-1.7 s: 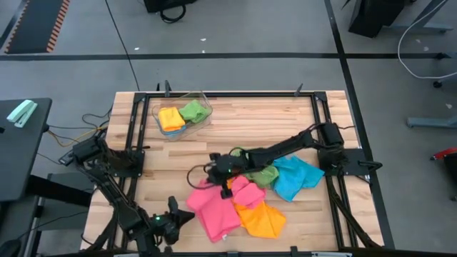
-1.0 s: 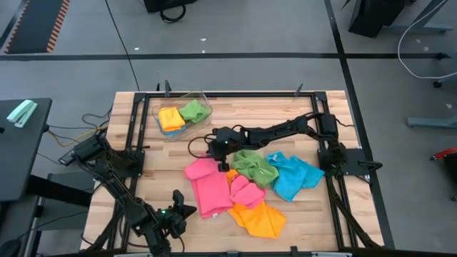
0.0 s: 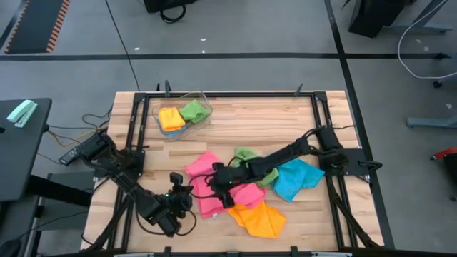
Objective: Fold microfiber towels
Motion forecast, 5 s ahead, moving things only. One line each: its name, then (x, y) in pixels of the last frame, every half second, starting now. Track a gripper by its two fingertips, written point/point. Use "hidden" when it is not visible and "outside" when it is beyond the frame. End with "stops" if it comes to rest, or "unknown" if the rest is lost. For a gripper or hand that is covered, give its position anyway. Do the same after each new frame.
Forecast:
pink microfiber towel: (209, 185) (212, 192) (215, 200) (214, 203) (213, 203) (212, 203) (209, 208) (206, 211) (202, 209) (197, 204) (193, 202)
robot's left gripper: (193, 187)/(193, 188) (191, 187)/(191, 188) (190, 184)/(190, 186) (188, 194)/(187, 197) (190, 189)/(188, 197) (187, 191)/(186, 198) (176, 213)/(176, 219) (187, 202)/(187, 206) (171, 185)/(171, 188) (163, 194)/(163, 196) (166, 194)/(167, 199)
robot's right gripper: (210, 196)/(207, 186) (221, 216)/(216, 207) (226, 221)/(220, 212) (226, 216)/(221, 206) (229, 224)/(224, 213) (228, 230)/(223, 220) (231, 225)/(227, 215) (233, 226)/(228, 215) (232, 224)/(227, 214) (224, 216)/(220, 205) (219, 218)/(215, 208)

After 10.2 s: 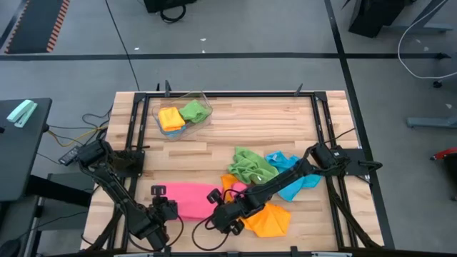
robot's left gripper: (167, 202)/(167, 207) (167, 203)/(167, 208) (167, 203)/(167, 208) (168, 203)/(168, 208) (160, 214)/(158, 219) (159, 213)/(157, 218) (159, 215)/(159, 216) (159, 220)/(159, 220) (160, 223)/(160, 224) (161, 228)/(161, 228) (160, 231)/(160, 232)
robot's right gripper: (214, 216)/(214, 216) (222, 219)/(222, 219) (223, 221)/(223, 220) (223, 221)/(223, 220) (226, 222)/(224, 219) (225, 221)/(222, 217) stops

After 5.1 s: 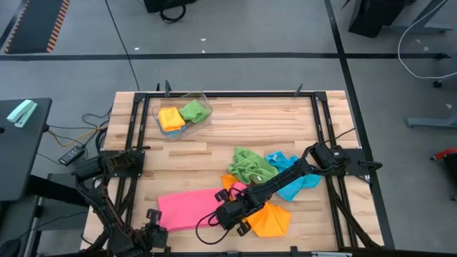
robot's right gripper: (226, 220)/(223, 215) (225, 221)/(222, 215) (225, 221)/(222, 217) (223, 221)/(222, 219) (226, 220)/(225, 218) (226, 221)/(224, 218) (225, 223)/(221, 217) (223, 219)/(222, 218) (222, 219)/(222, 218) (228, 223)/(227, 223) (228, 224)/(227, 223)

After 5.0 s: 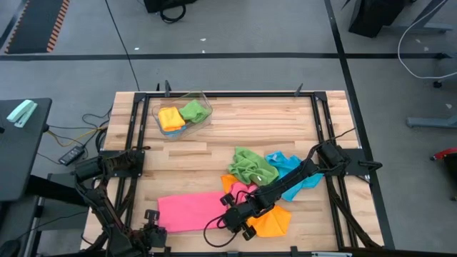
pink microfiber towel: (193, 211) (193, 212) (193, 212) (192, 212) (192, 213) (191, 211) (182, 193) (180, 189) (181, 188) (182, 187) (186, 186)
robot's left gripper: (159, 232)/(158, 233) (159, 234)/(159, 238) (164, 224)/(164, 227) (191, 207)/(190, 209) (204, 209)/(199, 217) (203, 200)/(199, 209) (186, 172)/(188, 181) (185, 192)/(183, 201) (174, 205)/(172, 213) (165, 200)/(164, 208) (175, 204)/(173, 212)
robot's right gripper: (228, 224)/(227, 223) (230, 227)/(225, 220) (230, 222)/(226, 212) (231, 222)/(227, 213) (249, 220)/(244, 211) (250, 221)/(246, 212) (253, 226)/(248, 217) (252, 225)/(248, 216) (246, 224)/(242, 215) stops

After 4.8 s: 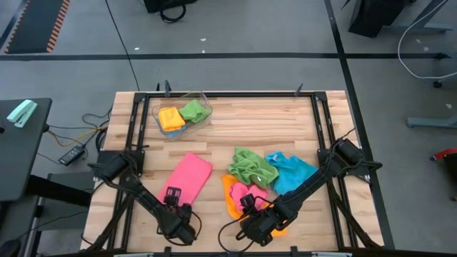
pink microfiber towel: (183, 187) (191, 186) (198, 184) (198, 184) (198, 184) (198, 184) (198, 184) (198, 189) (199, 196) (199, 198) (200, 192)
robot's left gripper: (170, 202)/(168, 210) (186, 203)/(186, 211) (204, 209)/(203, 218) (202, 209)/(201, 221) (201, 208)/(199, 218) (199, 209)/(198, 211) (199, 212)/(199, 212) (199, 212)/(199, 212) (201, 231)/(201, 231) (201, 214)/(201, 214) (200, 196)/(200, 196)
robot's right gripper: (246, 226)/(242, 217) (246, 226)/(242, 217) (246, 226)/(242, 217) (245, 226)/(241, 217) (245, 227)/(241, 218) (245, 227)/(241, 218) (231, 228)/(227, 219) (220, 221)/(217, 211) (220, 231)/(217, 221) (218, 211)/(215, 203) (234, 219)/(230, 210)

